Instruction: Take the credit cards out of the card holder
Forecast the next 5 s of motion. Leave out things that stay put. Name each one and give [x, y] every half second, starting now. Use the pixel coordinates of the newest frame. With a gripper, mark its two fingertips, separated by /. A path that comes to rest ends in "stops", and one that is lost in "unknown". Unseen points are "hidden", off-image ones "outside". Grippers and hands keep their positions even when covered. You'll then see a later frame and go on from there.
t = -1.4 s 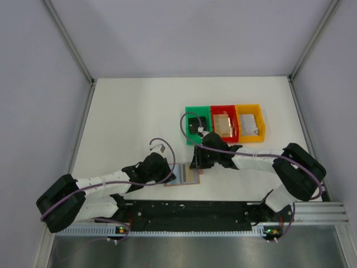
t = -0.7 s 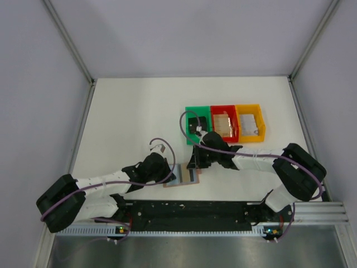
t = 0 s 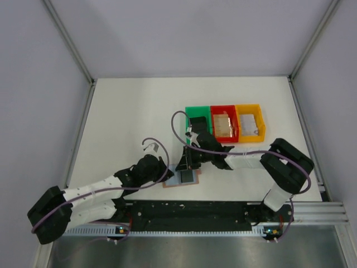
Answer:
robot's left gripper: [173, 174]/[173, 174] [162, 176]/[165, 174] [156, 175]/[159, 173] [163, 175]/[163, 175] [164, 176]/[164, 176] [164, 176]/[164, 176] [165, 175]/[165, 175] [166, 172]/[169, 170] [168, 172]/[169, 171] stops
robot's right gripper: [176, 170]/[177, 170] [166, 170]/[171, 170] [171, 172]/[177, 171] [172, 172]/[177, 172] [173, 173]/[176, 173] [176, 173]/[176, 173] [180, 173]/[180, 173] stops

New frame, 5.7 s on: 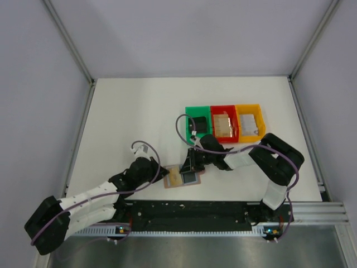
robot's left gripper: [168, 172]/[168, 171] [170, 174]/[170, 174] [171, 174]/[171, 174] [167, 175]/[174, 171] [167, 172]/[172, 169] [170, 168]/[173, 167] [174, 167]/[175, 167] [173, 168]/[174, 168] [173, 168]/[173, 168] [172, 168]/[172, 168] [172, 165]/[172, 165]

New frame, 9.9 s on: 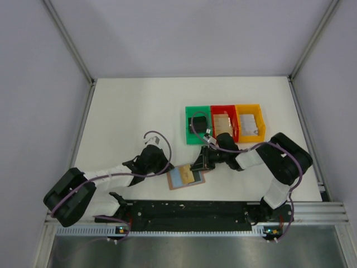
gold credit card: [186, 174] [188, 174] [195, 168] [205, 151] [217, 128] [223, 126] stops
black credit card: [194, 174] [194, 174] [196, 171] [198, 168] stops
robot's left gripper: [173, 167]/[173, 167] [173, 167]/[173, 167] [171, 168]/[171, 168] [169, 164]/[176, 163] [139, 140]/[158, 138] [123, 139]/[144, 142] [118, 139]/[140, 140] [116, 140]/[138, 140] [118, 140]/[139, 141] [156, 151]/[170, 153] [189, 165]/[196, 164]
robot's right gripper: [190, 169]/[191, 169] [188, 172]/[188, 172] [199, 167]/[199, 167] [207, 158]/[207, 158] [217, 126]/[217, 126] [224, 126]/[224, 126] [223, 129]/[223, 129] [223, 134]/[223, 130] [220, 117]/[228, 106] [206, 152]/[216, 147] [200, 157]/[205, 155]

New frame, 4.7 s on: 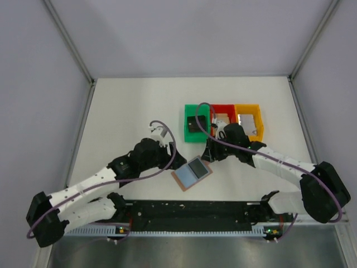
black credit card: [198, 168] [198, 168] [197, 169] [194, 173] [196, 172] [196, 172] [196, 172] [195, 172] [194, 173] [193, 174] [192, 175]
robot's left gripper: [175, 159]/[185, 160] [190, 170]/[195, 170] [183, 172]/[185, 172] [173, 168]/[175, 168] [177, 162]/[182, 161] [188, 169]/[192, 167] [189, 170]/[192, 168] [189, 170]/[189, 170] [188, 170]/[188, 170] stops
robot's right gripper: [202, 158]/[208, 156] [200, 157]/[204, 156] [199, 163]/[204, 162] [199, 174]/[202, 174] [199, 167]/[202, 166] [199, 166]/[201, 166] [198, 166]/[200, 166] [198, 166]/[200, 166] [198, 166]/[199, 166] [196, 167]/[198, 167] [195, 170]/[197, 170]

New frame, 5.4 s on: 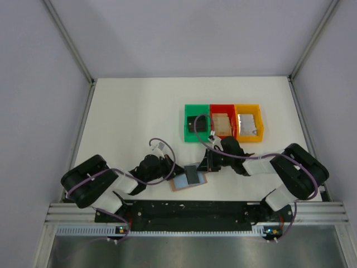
robot's left gripper: [187, 170]/[187, 170] [187, 170]/[187, 170] [184, 172]/[184, 172] [185, 173]/[185, 173] [184, 174]/[185, 173] [185, 176]/[186, 176] [184, 176]/[184, 176] stops

